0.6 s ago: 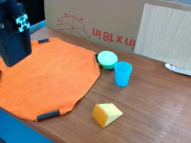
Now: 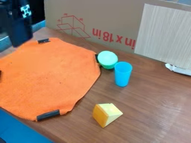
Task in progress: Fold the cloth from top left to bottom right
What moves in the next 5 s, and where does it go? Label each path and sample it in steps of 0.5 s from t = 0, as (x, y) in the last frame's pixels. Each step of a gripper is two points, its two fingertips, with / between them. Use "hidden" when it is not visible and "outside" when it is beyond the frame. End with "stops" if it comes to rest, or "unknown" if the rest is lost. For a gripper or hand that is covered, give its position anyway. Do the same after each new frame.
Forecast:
black robot gripper: (24, 43)/(10, 39) (19, 35)/(8, 32) (14, 28)/(5, 25) (13, 23)/(5, 20) (25, 21)/(17, 18) (36, 25)/(29, 20) (46, 32)/(38, 24) (47, 35)/(39, 26) (42, 38)/(35, 30) (40, 42)/(34, 34) (41, 44)/(36, 38)

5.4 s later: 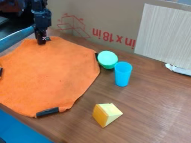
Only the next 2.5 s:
orange cloth with black tabs: (44, 75) (44, 73) (43, 70) (45, 70) (46, 73) (46, 78)
black robot gripper: (42, 44)/(38, 39) (40, 41)/(38, 38) (42, 33)/(40, 31) (47, 34)/(45, 32) (53, 45)/(51, 43) (51, 57)/(49, 54)

